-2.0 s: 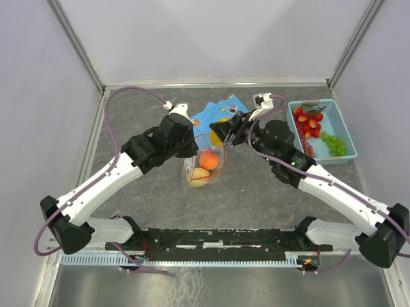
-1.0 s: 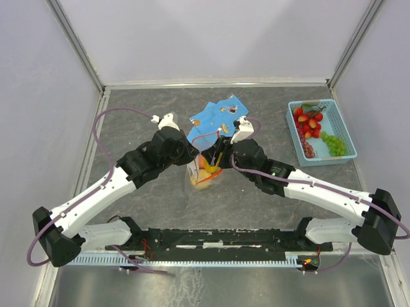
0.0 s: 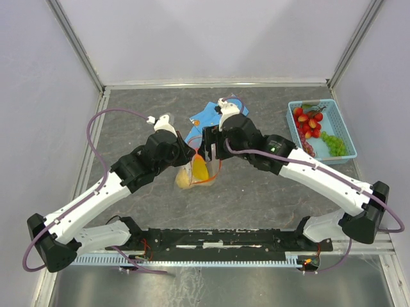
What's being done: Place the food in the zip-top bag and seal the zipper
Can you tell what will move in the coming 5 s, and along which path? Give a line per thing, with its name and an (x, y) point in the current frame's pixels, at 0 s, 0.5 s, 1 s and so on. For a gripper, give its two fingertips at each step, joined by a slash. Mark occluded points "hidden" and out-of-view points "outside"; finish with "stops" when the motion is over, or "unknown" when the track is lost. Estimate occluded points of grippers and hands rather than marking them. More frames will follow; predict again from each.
clear zip-top bag with orange zipper: (198, 166) (202, 159) (207, 151) (202, 157) (196, 164) stops
yellow star fruit: (200, 168) (208, 163) (220, 153) (209, 161) (196, 170) stops
pale yellow round fruit: (184, 178) (196, 171) (213, 161) (199, 172) (182, 185) (180, 183) stops
robot's left gripper: (195, 151)/(195, 151) (194, 152)/(194, 152) (187, 148)/(187, 148) stops
robot's right gripper: (199, 151)/(217, 146) (210, 147)/(220, 143) (209, 128)/(209, 128) (213, 142)/(213, 142) (210, 142)/(219, 138) (246, 121)/(263, 117) (298, 128)/(315, 131) (303, 136)/(318, 141) (296, 147)/(309, 152) (297, 147)/(300, 148) (302, 138)/(305, 139)

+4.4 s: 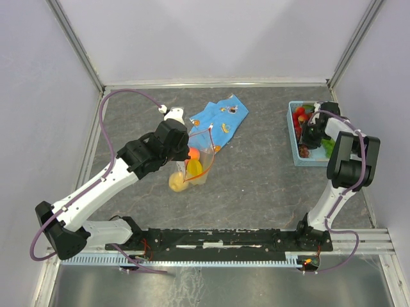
yellow star fruit: (194, 169) (194, 169) (195, 169) (197, 168) (197, 169) (201, 168) (203, 168) (196, 170) (191, 173) (188, 173) (186, 173)
orange peach: (192, 155) (192, 155) (192, 155) (196, 153) (198, 153) (199, 153) (200, 154) (188, 158) (181, 161) stops
pale yellow round fruit: (179, 182) (179, 182) (179, 181) (179, 179) (179, 178) (184, 178) (186, 179) (184, 184) (181, 185) (176, 185) (170, 185)
red grape bunch: (302, 143) (303, 138) (297, 134) (261, 137) (223, 152) (212, 151) (204, 149) (202, 150) (195, 159) (192, 163) (190, 166)
robot's left gripper: (188, 149)/(188, 149) (188, 149)/(188, 149) (189, 148)/(189, 148) (190, 147)/(190, 147) (191, 147)/(191, 147) (192, 147)/(192, 147) (197, 148)/(197, 148) (198, 151)/(198, 151) (191, 151)/(191, 151) (184, 154)/(184, 154) (180, 152)/(180, 152)
robot's right gripper: (296, 147)/(301, 148) (301, 140)/(304, 141) (296, 135)/(299, 136) (257, 138)/(260, 139) (218, 152)/(221, 153) (205, 165)/(208, 165) (202, 148)/(205, 149) (197, 149)/(200, 150) (186, 150)/(194, 152) (184, 146)/(196, 147) (234, 124)/(254, 123)

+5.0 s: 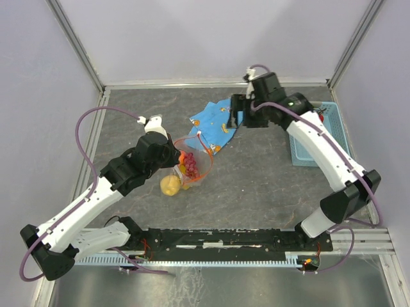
green grape bunch: hidden hidden (329, 146) (327, 147) (325, 148) (323, 149) (322, 150) (322, 149) (320, 145) (314, 134) (284, 118)
robot's right gripper: (227, 126)/(246, 125) (298, 129)/(321, 130) (318, 137)/(340, 138) (315, 143)/(334, 144) (314, 145)/(324, 147) (312, 143)/(328, 148) (309, 149)/(326, 155) (315, 152)/(322, 154) (315, 149)/(318, 150) (313, 135)/(315, 136) (283, 116)/(284, 117)

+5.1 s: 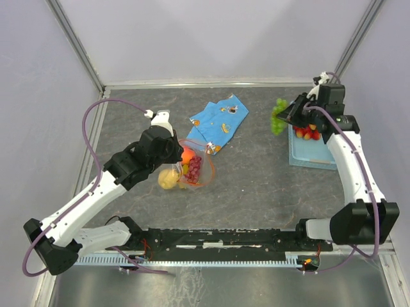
clear zip-top bag with orange zipper: (188, 166) (195, 165) (199, 166) (197, 165) (196, 165) (194, 165) (191, 165) (190, 164) (190, 162) (198, 153) (193, 165)
yellow star fruit: (188, 171) (196, 170) (200, 171) (198, 172) (197, 173) (196, 173) hidden hidden hidden hidden (194, 182)
orange peach: (188, 155) (198, 154) (204, 156) (203, 157) (201, 158) (198, 157) (194, 156) (192, 155) (193, 153) (204, 145) (192, 158)
pale yellow round fruit: (168, 178) (177, 175) (181, 174) (181, 174) (181, 174) (179, 176) (177, 181) (176, 181) (178, 181) (197, 175) (180, 187)
red grape bunch: (194, 169) (202, 170) (206, 172) (204, 172) (203, 172) (201, 169) (199, 165) (198, 164) (198, 162) (210, 153) (199, 165)
green grape bunch: (279, 116) (235, 122) (203, 133) (201, 143) (200, 153) (196, 160) (190, 161) (188, 159) (187, 157) (196, 149) (186, 162)
robot's left gripper: (183, 149)/(183, 149) (191, 146)/(191, 146) (196, 146)/(196, 146) (196, 147)/(196, 147) (195, 147)/(195, 147) (192, 152)/(192, 152) (188, 151)/(188, 151) (186, 152)/(186, 152) (184, 153)/(184, 153) (177, 152)/(177, 152) (179, 153)/(179, 153)
robot's right gripper: (278, 116)/(280, 117) (233, 116)/(234, 117) (203, 133)/(204, 133) (202, 150)/(203, 150) (203, 162)/(204, 162) (195, 151)/(196, 152) (186, 142)/(195, 146) (203, 149)/(213, 149) (204, 147)/(204, 147) (205, 136)/(205, 136) (209, 143)/(211, 143)

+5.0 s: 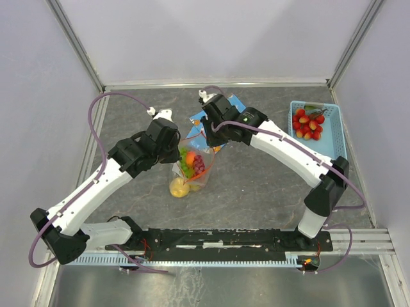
red lychee bunch with leaves: (308, 123) (308, 123) (308, 123) (308, 123) (308, 124) (308, 124) (298, 110) (267, 110) (227, 118) (192, 132) (181, 139)
robot's right gripper: (209, 142)/(211, 142) (232, 114)/(248, 111) (294, 107)/(313, 111) (318, 105)/(330, 111) (316, 113)/(323, 117) (319, 112)/(320, 113) (324, 89)/(326, 89) (277, 89)/(278, 89) (233, 99)/(234, 98) (195, 112)/(195, 111) (182, 121)/(183, 120)

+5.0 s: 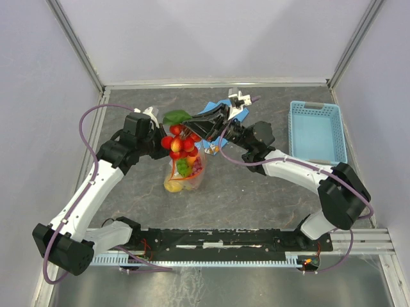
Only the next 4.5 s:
clear zip-top bag with orange zipper: (186, 166) (186, 167) (186, 167) (187, 167) (187, 167) (189, 168) (190, 168) (190, 168) (192, 166) (195, 164)
pale yellow round fruit: (174, 183) (174, 183) (174, 183) (174, 183) (174, 183) (174, 184) (174, 184) (174, 184) (180, 184) (188, 183)
red lychee bunch with leaves: (181, 138) (187, 153) (189, 161) (190, 166) (189, 163) (191, 168) (192, 168) (192, 168) (194, 166) (196, 163)
robot's right gripper: (183, 121)/(183, 120) (190, 140)/(190, 139) (189, 148)/(190, 147) (191, 153)/(191, 152) (185, 147)/(186, 147) (190, 156)/(191, 155) (190, 152)/(201, 149) (202, 152)/(211, 147) (208, 153)/(208, 153) (207, 143)/(207, 143)

